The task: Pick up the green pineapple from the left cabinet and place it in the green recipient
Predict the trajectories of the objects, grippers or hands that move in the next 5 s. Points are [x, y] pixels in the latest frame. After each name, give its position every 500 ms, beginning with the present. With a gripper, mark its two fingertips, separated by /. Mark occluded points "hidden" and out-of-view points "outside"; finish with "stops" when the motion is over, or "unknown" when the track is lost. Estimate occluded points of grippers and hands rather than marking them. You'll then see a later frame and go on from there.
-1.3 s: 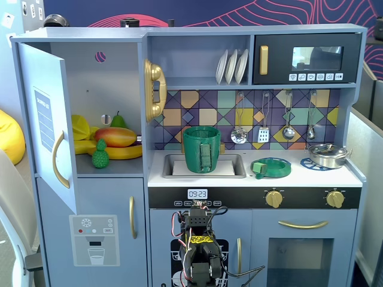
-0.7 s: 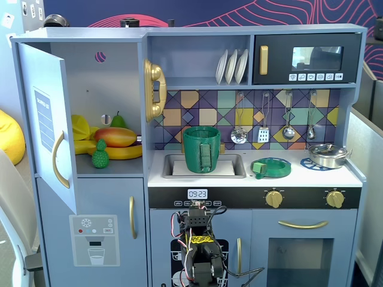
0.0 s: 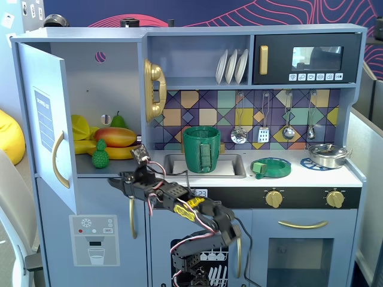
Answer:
green toy pineapple: [100, 154] [100, 154] [100, 154] [100, 154] [100, 154] [101, 153] [124, 145] [177, 135] hidden hidden hidden
gripper: [113, 167]/[114, 170] [108, 154]/[110, 170] [111, 147]/[111, 167] [110, 150]/[111, 169] [107, 146]/[107, 165] [101, 146]/[101, 152] [114, 138]/[116, 142] [180, 119]/[181, 124] [202, 106]/[202, 111] [204, 107]/[204, 123] [200, 123]/[199, 145]

